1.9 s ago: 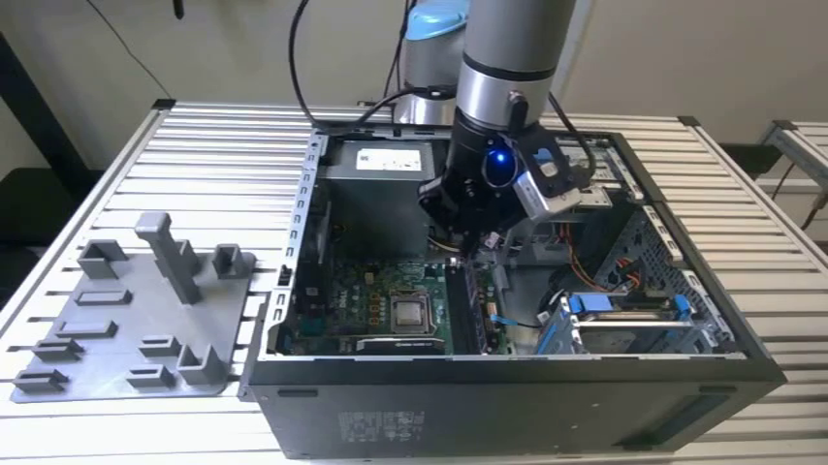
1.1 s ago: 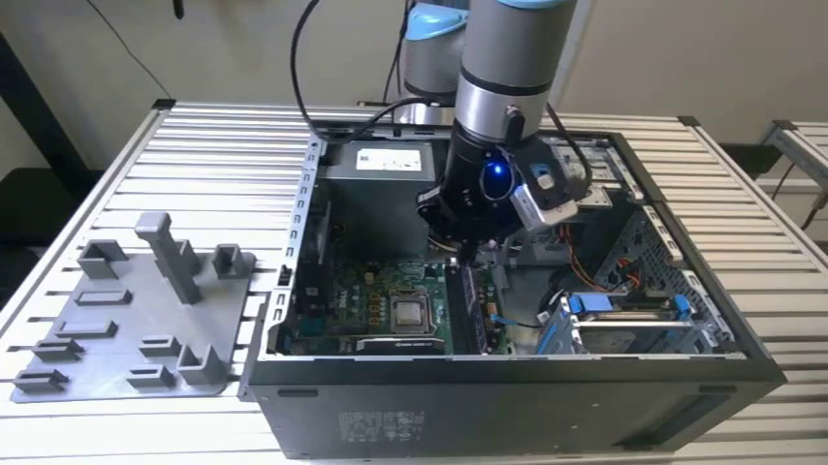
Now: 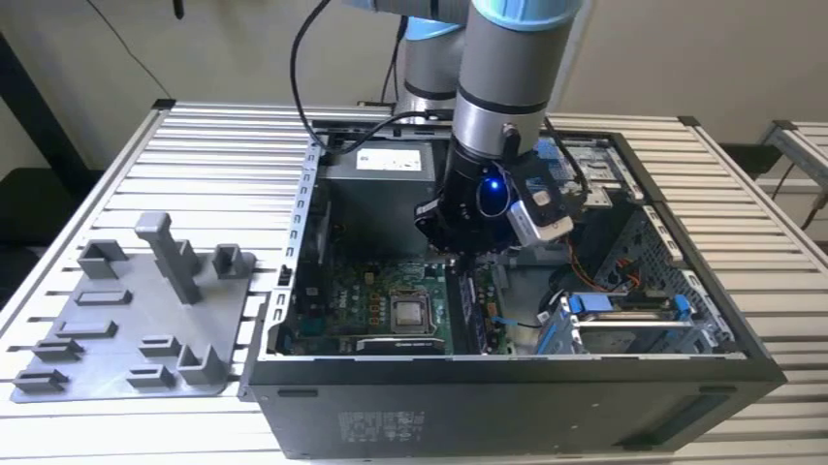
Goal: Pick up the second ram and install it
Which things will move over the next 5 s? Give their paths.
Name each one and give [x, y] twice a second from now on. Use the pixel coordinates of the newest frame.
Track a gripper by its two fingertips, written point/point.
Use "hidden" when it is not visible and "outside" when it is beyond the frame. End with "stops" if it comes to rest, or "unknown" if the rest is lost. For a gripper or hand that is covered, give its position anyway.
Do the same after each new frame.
RAM stick: [467, 294] [466, 299] [465, 302] [464, 305] [463, 306] stops
gripper: [466, 268]/[462, 268] [465, 274]/[462, 274] [464, 280]/[461, 280] [463, 283]/[460, 283] [463, 284]/[460, 284] [463, 286]/[460, 286] [463, 288]/[460, 288] stops

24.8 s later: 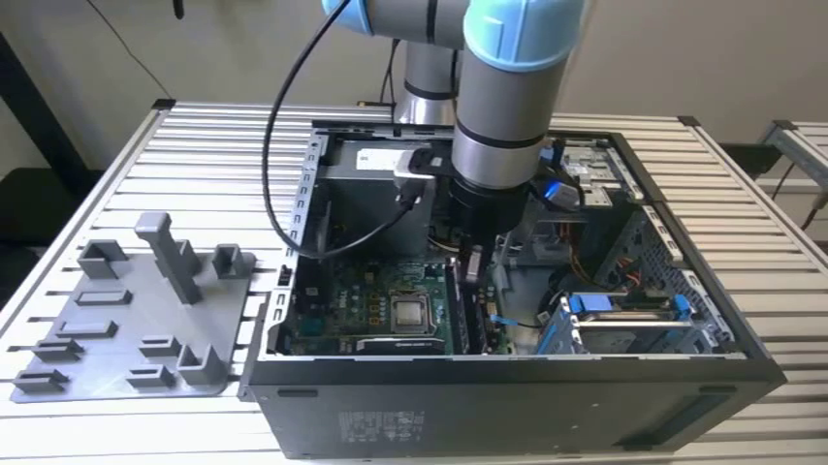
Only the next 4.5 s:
gripper: [470, 287]/[470, 287] [469, 287]/[469, 287] [468, 287]/[468, 288] [466, 287]/[467, 288] [466, 288]/[466, 288] [465, 292]/[465, 293] [463, 296]/[464, 297] [465, 291]/[465, 292] [467, 280]/[467, 281] [470, 269]/[470, 270]

